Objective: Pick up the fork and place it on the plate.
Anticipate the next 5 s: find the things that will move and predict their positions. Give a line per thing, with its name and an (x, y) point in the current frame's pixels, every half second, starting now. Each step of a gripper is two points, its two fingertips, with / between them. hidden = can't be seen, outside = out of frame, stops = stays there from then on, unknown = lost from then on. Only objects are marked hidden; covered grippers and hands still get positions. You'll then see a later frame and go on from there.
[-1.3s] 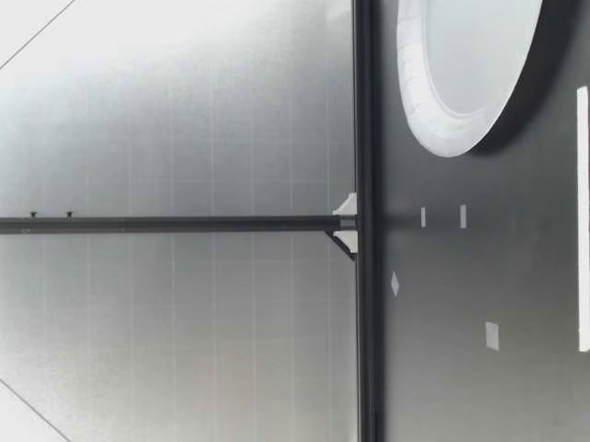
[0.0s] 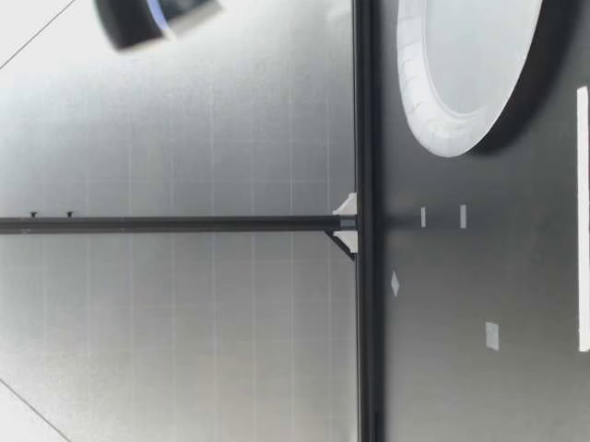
silver fork: hidden hidden hidden hidden (53, 168) (24, 268) (13, 375) (15, 402) (32, 412) (28, 416) (25, 422)
right gripper: outside outside outside outside outside (48, 414)/(58, 375) (23, 413)/(43, 382) (18, 433)/(40, 381) (31, 402)/(53, 355) (39, 394)/(56, 361) (53, 390)/(64, 369)

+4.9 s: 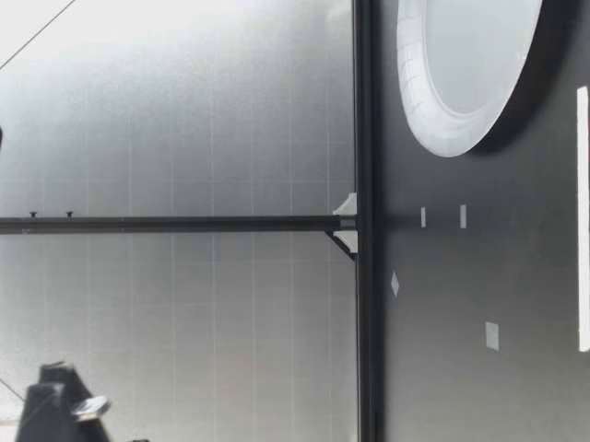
silver fork: (24, 420) (28, 429) (238, 275) (397, 209) (472, 182) (501, 160) (506, 172) (505, 182) (503, 176) (513, 173) (516, 171)
left gripper: outside (0, 336)/(4, 344) (102, 120)/(153, 141) (144, 49)/(170, 59) (139, 51)/(145, 48) (138, 46)/(145, 43) (141, 45)/(148, 43) (149, 53)/(155, 50) (147, 50)/(154, 47) (145, 44)/(152, 41) (99, 35)/(106, 33)
right gripper: (45, 387)/(57, 366) (84, 401)/(91, 382) (343, 340)/(342, 334) (480, 310)/(476, 305) (546, 294)/(542, 290) (573, 263)/(569, 261) (574, 280)/(569, 277) (560, 288)/(556, 285) (556, 284)/(553, 283) (559, 281)/(561, 289) (437, 225)/(442, 236)

